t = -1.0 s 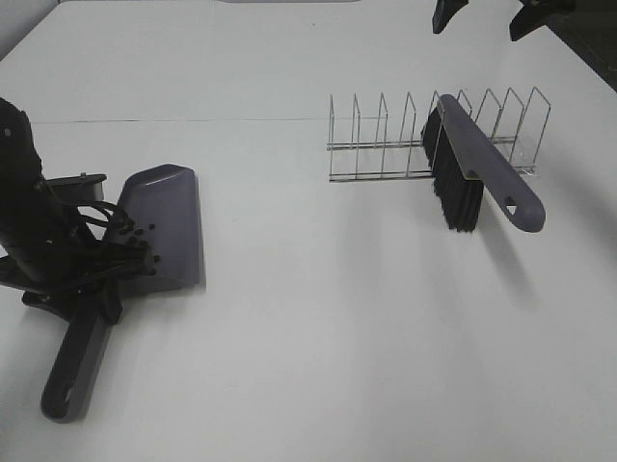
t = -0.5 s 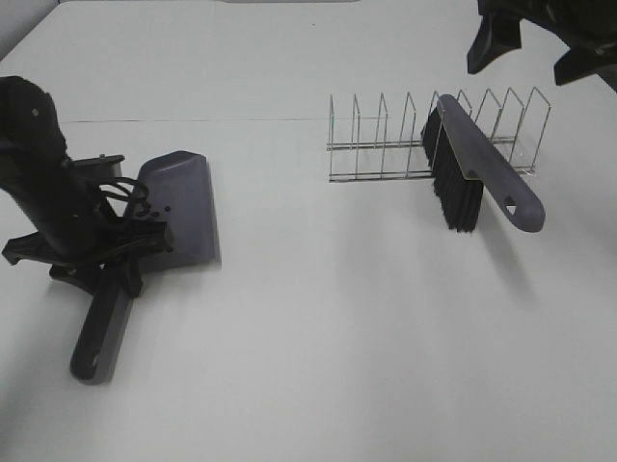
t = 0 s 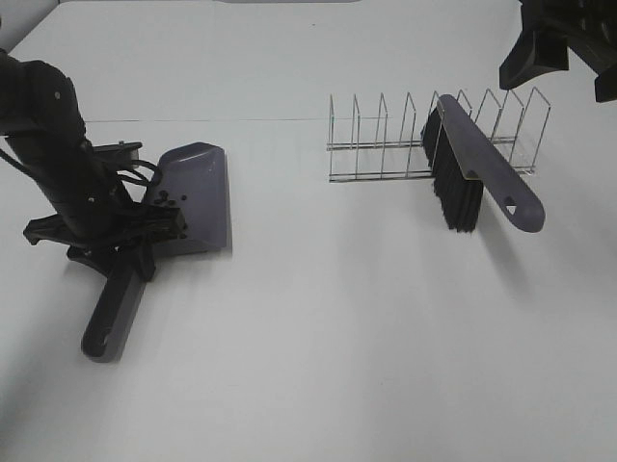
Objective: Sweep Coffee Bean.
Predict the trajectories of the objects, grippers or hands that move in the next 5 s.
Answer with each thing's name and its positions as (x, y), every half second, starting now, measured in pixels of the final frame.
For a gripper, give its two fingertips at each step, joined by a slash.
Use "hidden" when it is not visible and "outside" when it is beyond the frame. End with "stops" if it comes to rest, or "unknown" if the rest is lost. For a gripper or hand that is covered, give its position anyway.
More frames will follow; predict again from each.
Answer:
left gripper: (109, 275)/(148, 280) (77, 250)/(157, 247) (19, 157)/(102, 169) (0, 140)/(19, 148) outside outside outside outside outside outside outside
right gripper: (503, 89)/(599, 101) (508, 105)/(604, 114) (526, 139)/(615, 143) (584, 217)/(615, 219) outside outside outside outside outside outside outside

